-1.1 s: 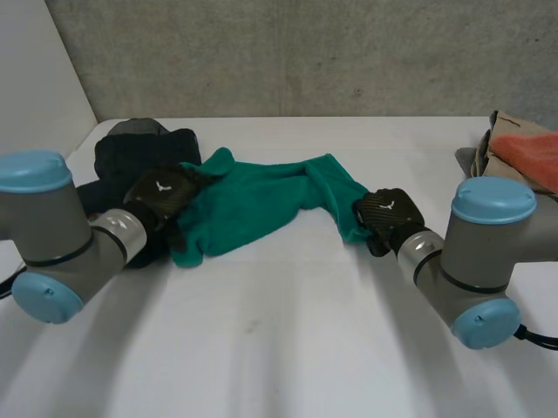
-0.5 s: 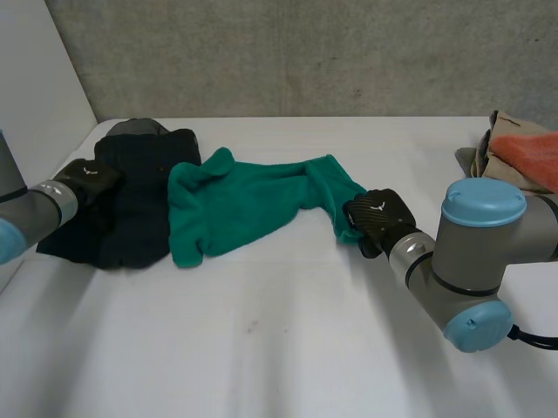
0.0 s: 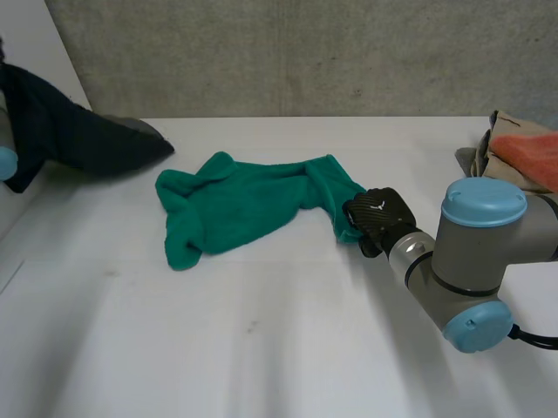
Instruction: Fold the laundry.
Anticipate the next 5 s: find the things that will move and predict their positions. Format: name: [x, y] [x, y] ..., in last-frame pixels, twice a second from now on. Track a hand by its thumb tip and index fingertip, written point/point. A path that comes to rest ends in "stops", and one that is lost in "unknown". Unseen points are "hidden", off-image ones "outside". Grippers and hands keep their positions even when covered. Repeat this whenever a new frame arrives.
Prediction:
green towel: [251, 202] [252, 202] [260, 199] [273, 208] [284, 236] [292, 253] [293, 228] [282, 217] [282, 124] [287, 98] [285, 167]
black garment: [70, 132] [86, 180] [79, 187] stops
left robot hand: outside [105, 184]/[119, 138] [166, 239]/[184, 201] [175, 202]/[185, 177] [185, 181]/[192, 156] [195, 157]/[200, 132] [204, 124]/[209, 97] [185, 148]/[190, 123] outside outside [157, 213]/[164, 195]
right robot hand: [364, 246]/[351, 223] [372, 235]/[358, 213] [395, 218]/[381, 196] [416, 196]/[406, 162] [418, 179]/[416, 120] [410, 184]/[414, 108] [365, 280]/[366, 219] [402, 245]/[396, 222] outside outside [418, 244]/[418, 223]

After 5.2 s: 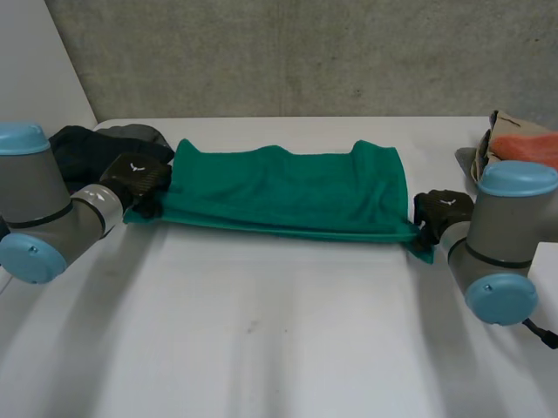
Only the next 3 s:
green towel: [284, 195] [284, 204] [284, 212] [282, 219] [285, 236] [292, 244] [288, 237]
left robot hand: [157, 213]/[164, 195] [138, 243]/[155, 213] [119, 272]/[146, 231] [124, 251]/[138, 232] [118, 248]/[132, 230] [133, 232]/[148, 205] [141, 217]/[161, 168]
right robot hand: [418, 244]/[418, 223] [427, 243]/[423, 223] [435, 241]/[429, 224] [449, 246]/[437, 225] [462, 247]/[444, 223] [443, 225]/[428, 199] [420, 190]/[411, 151]

